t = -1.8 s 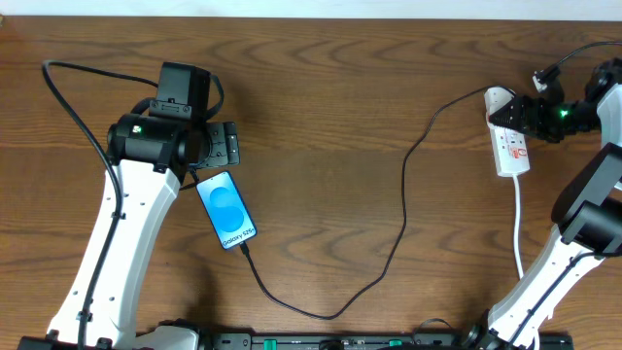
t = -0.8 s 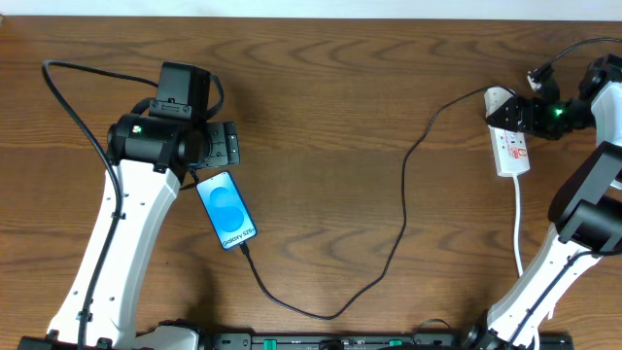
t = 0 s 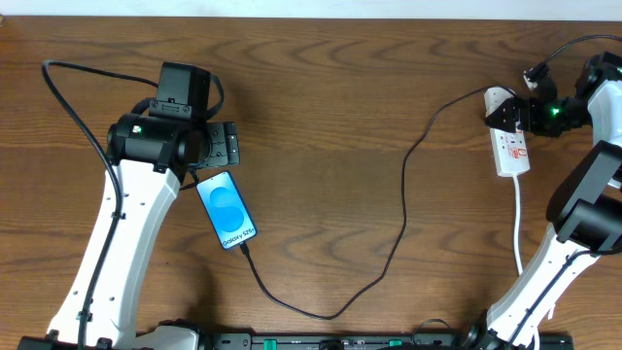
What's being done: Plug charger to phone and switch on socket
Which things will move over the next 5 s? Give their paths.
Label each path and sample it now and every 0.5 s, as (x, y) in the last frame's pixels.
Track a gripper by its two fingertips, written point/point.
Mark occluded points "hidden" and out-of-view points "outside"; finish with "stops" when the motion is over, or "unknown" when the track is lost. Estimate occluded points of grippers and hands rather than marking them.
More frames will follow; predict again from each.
robot's right gripper: (488, 121)/(517, 125) (488, 120)/(517, 126) (487, 120)/(516, 126) (487, 121)/(515, 127) (487, 121)/(515, 127) (486, 122)/(514, 130) (487, 121)/(515, 130) (491, 119)/(526, 131) (531, 84)/(580, 95) (540, 73)/(596, 83) (540, 73)/(596, 83)

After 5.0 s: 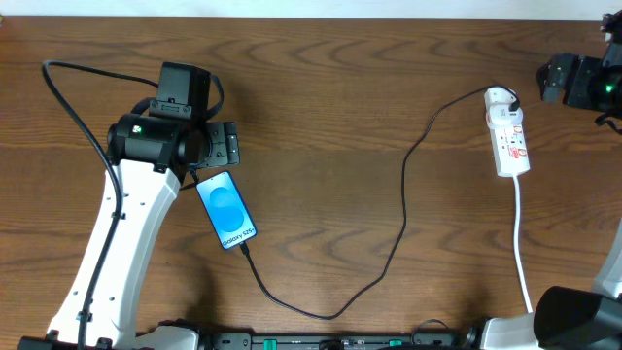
robot's left gripper: (179, 149)/(227, 145) (179, 149)/(227, 145) (177, 148)/(225, 145) (177, 137)/(226, 133) (175, 139)/(224, 134) (177, 147)/(225, 143) (168, 162)/(216, 159) (159, 175)/(207, 174) (151, 187)/(199, 184) (163, 200)/(208, 195) (162, 200)/(208, 197)

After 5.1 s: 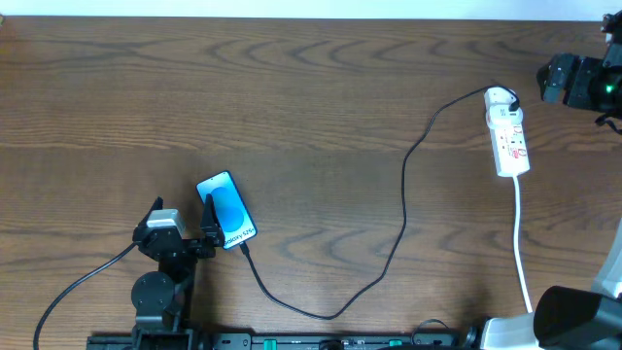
robot's right gripper: (541, 74)/(597, 83) (541, 74)/(597, 83) (541, 74)/(597, 83) (541, 74)/(597, 83) (541, 74)/(597, 83) (541, 74)/(597, 83) (541, 74)/(597, 83) (552, 77)/(612, 83) (553, 81)/(615, 87) (516, 65)/(574, 59) (473, 116)/(528, 103)

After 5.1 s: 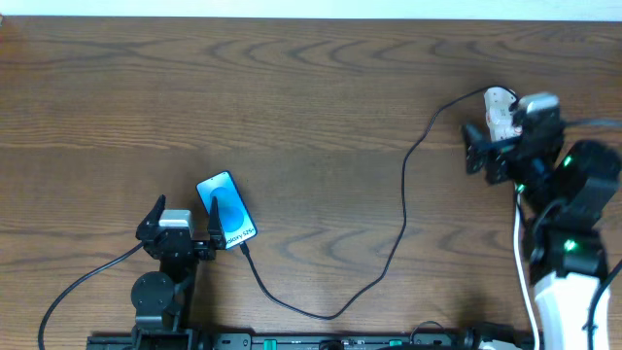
robot's right gripper: (465, 125)/(519, 110) (438, 172)/(491, 151) (428, 197)/(481, 176) (432, 203)/(483, 186) (446, 202)/(499, 195) (453, 199)/(506, 198) stops

